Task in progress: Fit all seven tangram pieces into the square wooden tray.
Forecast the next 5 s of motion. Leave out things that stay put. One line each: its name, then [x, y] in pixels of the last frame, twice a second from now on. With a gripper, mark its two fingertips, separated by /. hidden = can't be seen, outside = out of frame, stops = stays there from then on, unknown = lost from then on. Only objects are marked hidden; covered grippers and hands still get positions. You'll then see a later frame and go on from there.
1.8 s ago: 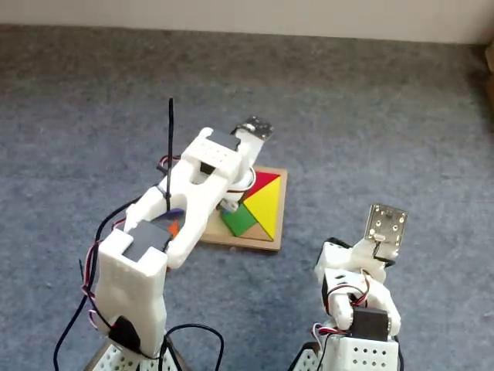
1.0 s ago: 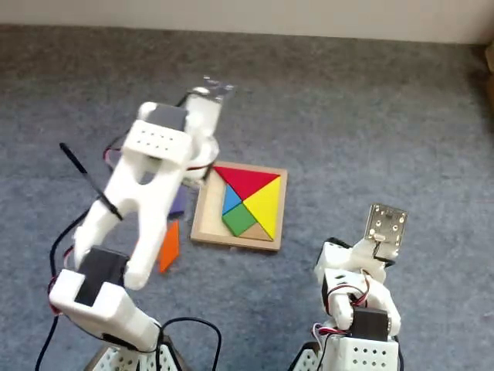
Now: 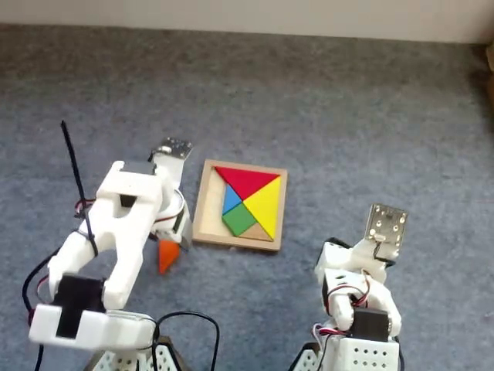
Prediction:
orange parallelogram piece: [169, 247] [167, 247] [165, 246] [167, 240] stops

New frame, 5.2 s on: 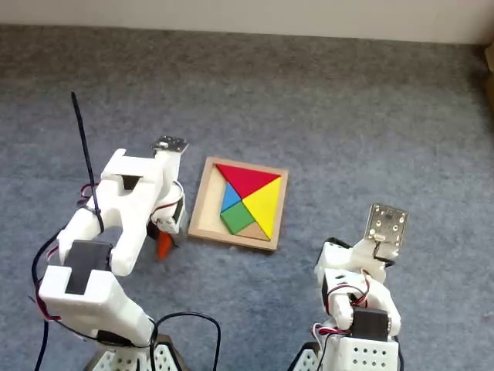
orange parallelogram piece: [164, 235] [164, 219] [203, 202] [228, 197] [229, 196] [230, 194] [215, 195] [216, 193] [216, 189] stops
left gripper: [154, 237]/[177, 247] [159, 223]/[172, 227] [199, 208]/[211, 211] [224, 199]/[236, 202] [225, 192]/[238, 195] [227, 184]/[239, 186] [209, 181]/[223, 184] [209, 182]/[221, 185] [210, 179]/[220, 183] [195, 176]/[206, 181] [158, 192]/[171, 197]

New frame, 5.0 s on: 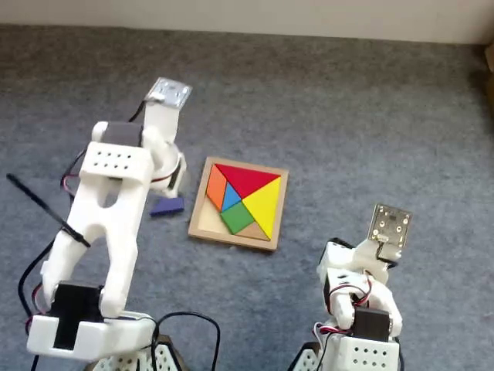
purple triangle piece: [171, 202] [171, 202] [170, 203] [170, 203] [170, 203] [169, 203] [168, 203] [168, 199] [171, 196] [190, 201] [202, 208]
left gripper: [158, 192]/[171, 197] [164, 207]/[191, 218] [161, 198]/[188, 211] [154, 188]/[180, 204] [157, 200]/[185, 223] [161, 200]/[185, 222] [162, 196]/[184, 216] [162, 193]/[184, 212] [166, 191]/[186, 210] [185, 197]/[194, 223] [198, 202]/[200, 231]

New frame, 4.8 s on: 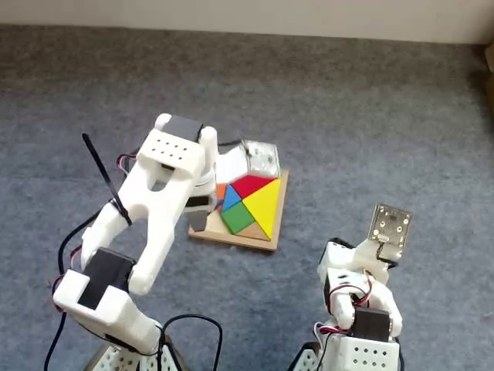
purple triangle piece: [201, 204] [203, 215] [206, 226] [206, 228] [206, 228] [207, 229] [215, 234] [215, 234] [215, 234] [215, 234] [214, 230]
left gripper: [197, 200]/[198, 231] [200, 205]/[204, 232] [204, 210]/[209, 233] [185, 189]/[188, 207] [172, 216]/[170, 232] [184, 231]/[184, 243] [194, 238]/[193, 250] [193, 226]/[192, 236] [205, 245]/[204, 254] [212, 257]/[212, 266] [214, 252]/[215, 260]

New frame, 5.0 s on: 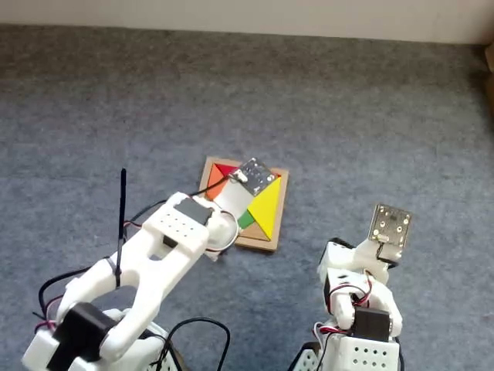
purple triangle piece: [214, 230] [212, 223] [212, 223] [212, 223] [211, 222] stops
left gripper: [214, 252]/[215, 260] [219, 243]/[223, 250] [213, 242]/[217, 249] [207, 241]/[210, 248] [203, 239]/[208, 246] [200, 237]/[206, 243] [197, 235]/[204, 239] [180, 234]/[189, 239] [156, 238]/[166, 240] [131, 250]/[142, 252] [132, 261]/[143, 263]
right gripper: [356, 256]/[346, 253] [356, 256]/[346, 253] [356, 256]/[346, 253] [356, 256]/[346, 253] [356, 256]/[346, 253] [356, 256]/[346, 253] [356, 256]/[346, 253] [355, 256]/[345, 253] [349, 259]/[339, 257] [340, 266]/[330, 264] [340, 266]/[330, 264]

